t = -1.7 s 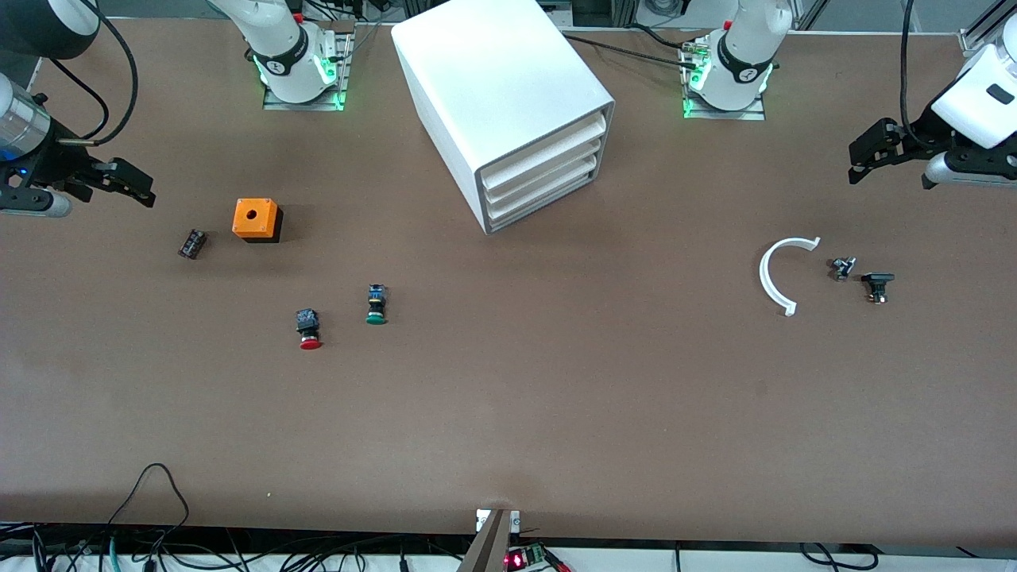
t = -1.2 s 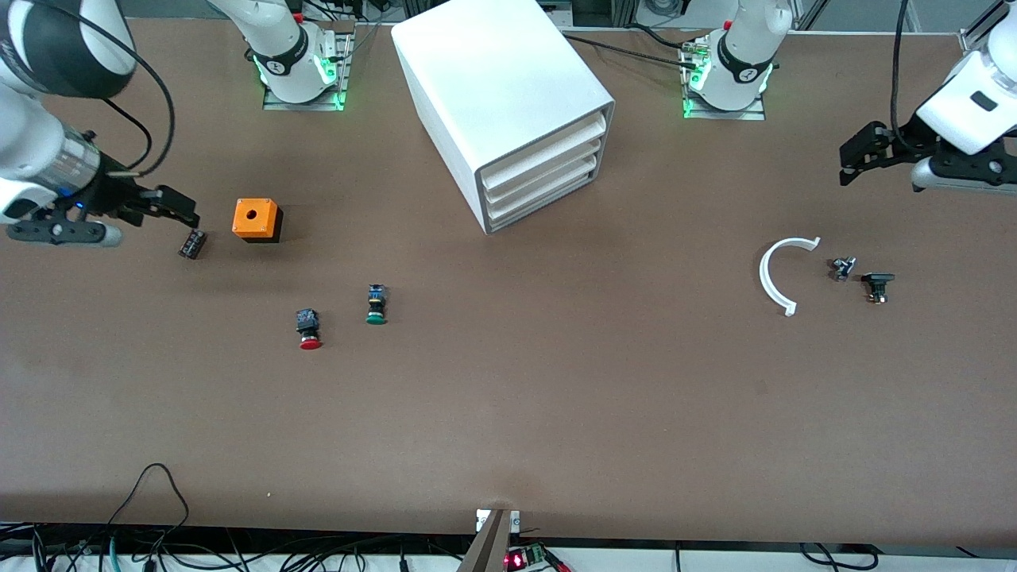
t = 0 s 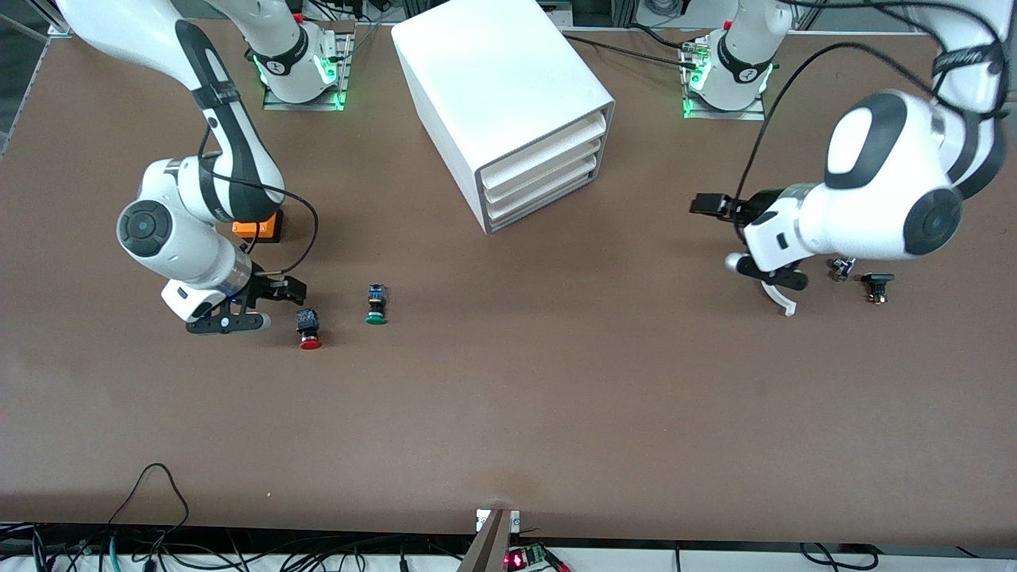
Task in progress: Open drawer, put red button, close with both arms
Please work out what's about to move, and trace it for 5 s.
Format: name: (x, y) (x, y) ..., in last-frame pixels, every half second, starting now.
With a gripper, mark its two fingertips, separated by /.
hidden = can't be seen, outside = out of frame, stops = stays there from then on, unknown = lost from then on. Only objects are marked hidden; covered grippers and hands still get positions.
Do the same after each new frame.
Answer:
red push button: (308, 329) (308, 329) (308, 329) (308, 329) (308, 329) (308, 336) (292, 347) (362, 318) (440, 285) (518, 252) (542, 233)
white cabinet drawer: (520, 138) (520, 138) (520, 138) (522, 141) (544, 171) (561, 197) stops
robot's left gripper: (692, 206)/(734, 220) (615, 190)/(641, 205) (561, 165)/(584, 179) (553, 159)/(565, 166) (577, 197)/(584, 201) (600, 227)/(609, 231) (633, 251)/(657, 261) (721, 253)/(755, 269) (840, 203)/(892, 225) (857, 190)/(918, 210) (855, 192)/(918, 198)
robot's right gripper: (254, 304)/(298, 301) (281, 312)/(323, 308) (287, 316)/(327, 310) (287, 321)/(328, 314) (297, 324)/(322, 318) (299, 330)/(317, 326) (279, 340)/(298, 333) (341, 329)/(358, 313) (426, 295)/(436, 274) (504, 264)/(505, 244) (556, 235)/(551, 217)

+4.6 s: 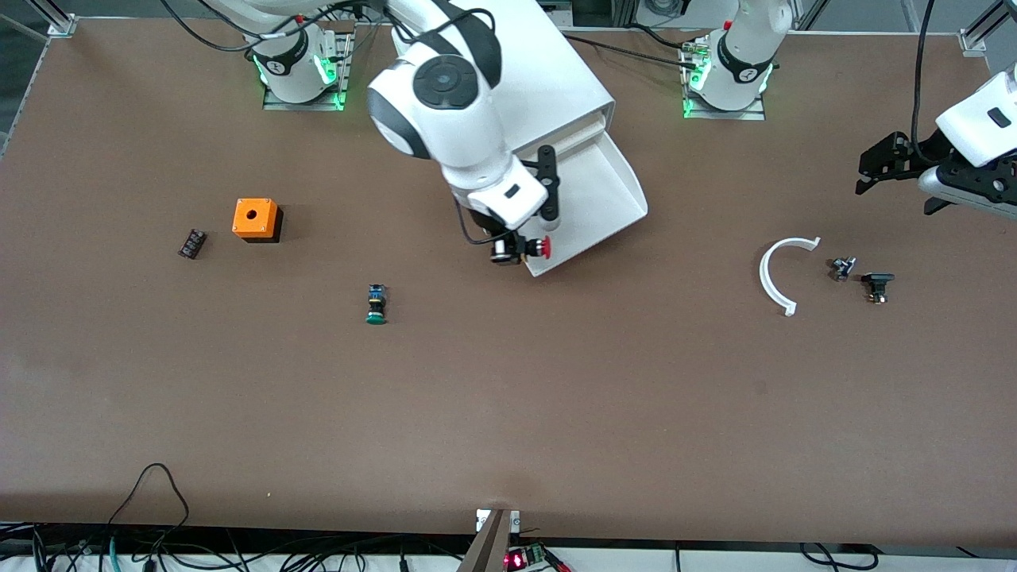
red push button: (529, 248) (545, 230) (560, 213) (566, 207) (564, 210) (564, 210) (564, 210) (564, 210) (564, 210) (556, 200) (533, 162)
white cabinet drawer: (563, 199) (563, 199) (563, 199) (563, 199) (563, 199) (563, 199) (563, 199) (563, 199) (562, 198) (553, 186) (526, 148)
robot's left gripper: (859, 190)/(922, 208) (854, 192)/(918, 198) (853, 191)/(916, 197) (853, 190)/(916, 196) (854, 190)/(917, 196) (841, 198)/(903, 205) (752, 247)/(806, 247) (652, 279)/(696, 268) (601, 280)/(640, 265) (568, 246)/(608, 235) (543, 208)/(583, 202)
robot's right gripper: (514, 262)/(514, 242) (556, 233)/(551, 215) (558, 222)/(550, 205) (557, 222)/(549, 205) (571, 222)/(563, 180) (516, 256)/(527, 207) (338, 324)/(386, 286) (227, 294)/(285, 300) (97, 268)/(158, 286) (73, 232)/(134, 242) (77, 232)/(136, 239)

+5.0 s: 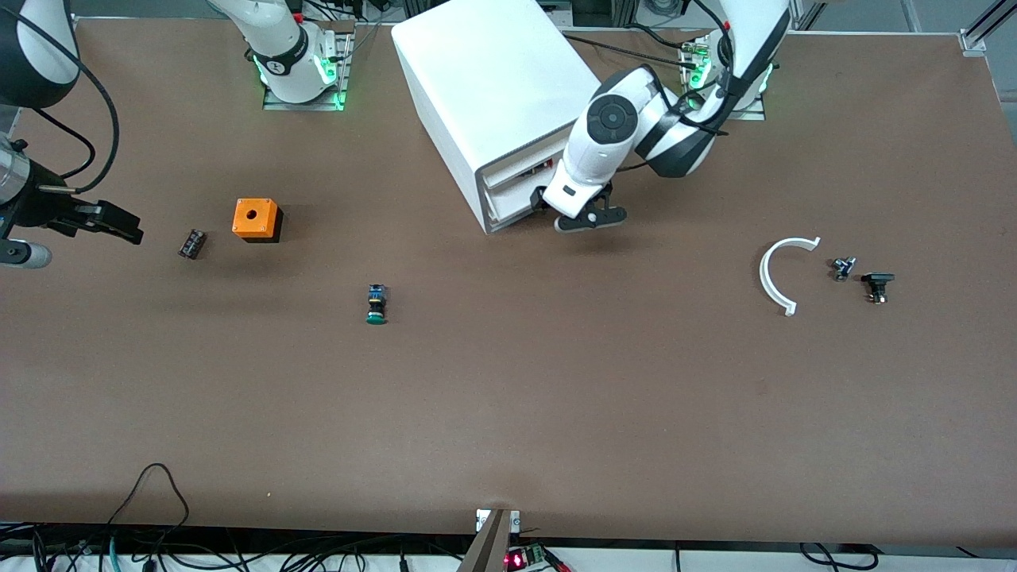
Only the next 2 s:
robot's left gripper: (543, 208)/(583, 202) (536, 195)/(577, 191) (626, 271)/(667, 259) (757, 246)/(810, 242) (839, 190)/(900, 191)

